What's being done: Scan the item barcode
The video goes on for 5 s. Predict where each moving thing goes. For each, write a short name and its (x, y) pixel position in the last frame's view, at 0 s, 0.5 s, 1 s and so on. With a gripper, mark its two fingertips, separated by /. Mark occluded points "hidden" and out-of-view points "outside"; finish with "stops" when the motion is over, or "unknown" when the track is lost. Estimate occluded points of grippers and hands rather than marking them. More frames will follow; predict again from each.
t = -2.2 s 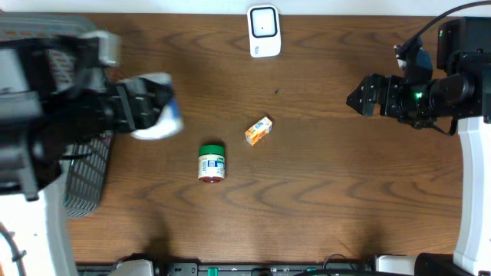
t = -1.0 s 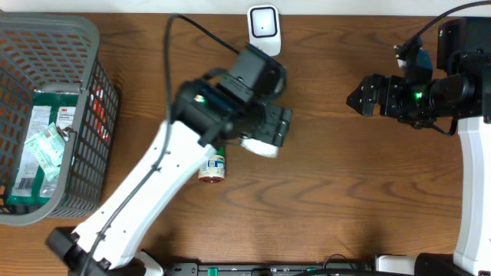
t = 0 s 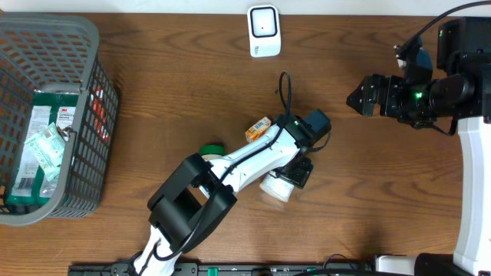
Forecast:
white tub with blue label: (281, 182) (283, 184) (287, 186) (295, 190) (302, 192) (300, 192) (295, 190) (280, 184) (266, 178) (252, 171) (248, 169)
robot's left gripper: (271, 170)/(296, 182) (271, 168)/(298, 181) (276, 163)/(300, 174) (302, 179)/(303, 180) (304, 194)/(305, 194) (305, 187)/(306, 187) (308, 183)/(309, 183) (306, 182)/(307, 183) (291, 181)/(292, 181) (291, 177)/(292, 178) (276, 166)/(278, 167)
robot's right gripper: (350, 101)/(389, 110) (350, 101)/(389, 110) (350, 101)/(389, 110) (350, 101)/(389, 110) (350, 101)/(389, 110) (350, 98)/(389, 108) (352, 90)/(390, 103) (408, 91)/(445, 120) (415, 93)/(452, 123) stops

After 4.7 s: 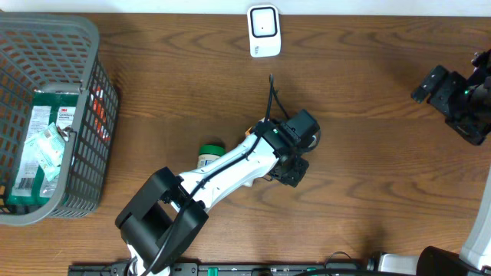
white tub with blue label: (247, 169) (249, 169) (257, 172) (264, 176) (266, 176) (268, 176) stops
robot's left gripper: (290, 177)/(291, 177) (271, 161)/(273, 162) (278, 168)/(279, 168) (290, 176)/(291, 177) (288, 176)/(290, 177) (289, 175)/(291, 176) (289, 175)/(291, 176) (290, 175)/(291, 176) (292, 173)/(295, 175) (279, 115)/(282, 116) (108, 54)/(112, 53)

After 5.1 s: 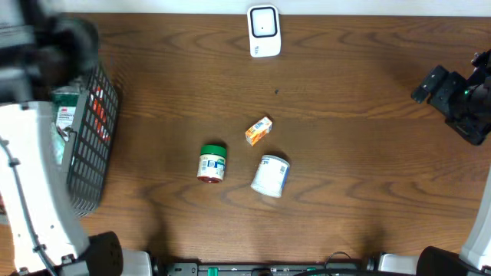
light teal wipes packet: (47, 150) (47, 150) (47, 150) (47, 150) (47, 150) (47, 150) (47, 150) (47, 150) (34, 139) (22, 127) (88, 115)
robot's left gripper: (66, 62)/(78, 55) outside/(13, 100) (20, 146)/(40, 125) (32, 155)/(51, 135) (39, 159)/(57, 138) (17, 142)/(35, 118) (37, 165)/(56, 141) (35, 168)/(56, 141) (44, 170)/(63, 145) (47, 146)/(48, 143) outside

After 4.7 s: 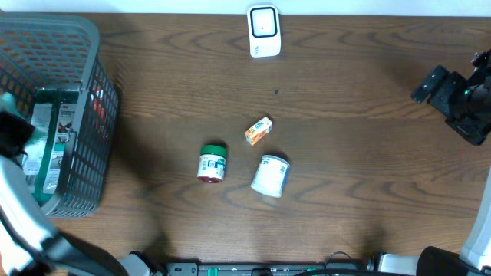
light teal wipes packet: (17, 123) (135, 109) (253, 95) (321, 112) (324, 123) (319, 127) stops
robot's left gripper: (18, 132)/(20, 129) (39, 83)/(42, 81) (241, 93)/(244, 93) (324, 118)/(328, 119) (316, 129)/(325, 129) (307, 125)/(326, 128) (326, 123)/(327, 123) (330, 124)/(331, 124) (323, 136)/(324, 137) (327, 130)/(328, 130) (331, 115)/(332, 116)

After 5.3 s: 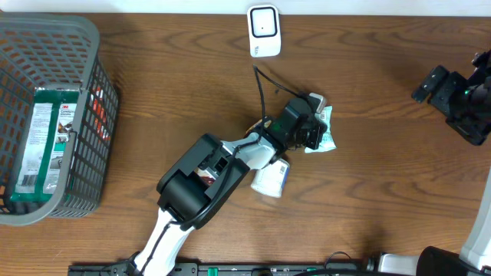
light teal wipes packet: (319, 129) (319, 129) (319, 129) (319, 129) (319, 130) (314, 130) (294, 129) (288, 130) (288, 129) (290, 129) (294, 131)
robot's left gripper: (324, 128)/(325, 128) (330, 112)/(331, 112) (307, 130)/(308, 130) (324, 104)/(325, 104) (326, 125)/(327, 126) (314, 132)/(315, 132) (288, 129)/(289, 129) (299, 110)/(300, 111) (305, 114)/(306, 115) (296, 113)/(298, 114) (304, 96)/(305, 97)

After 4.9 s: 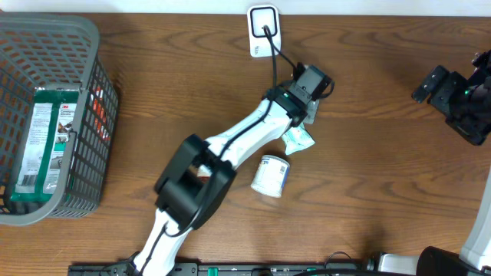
robot's left gripper: (298, 102)/(300, 102) (307, 122)/(308, 122) (301, 148)/(303, 148) (296, 126)/(304, 129) (217, 98)/(247, 101) (79, 102)/(111, 87) (7, 118)/(33, 93) (31, 105)/(60, 83) (51, 107)/(76, 89) (75, 119)/(97, 105) (84, 115)/(103, 103)

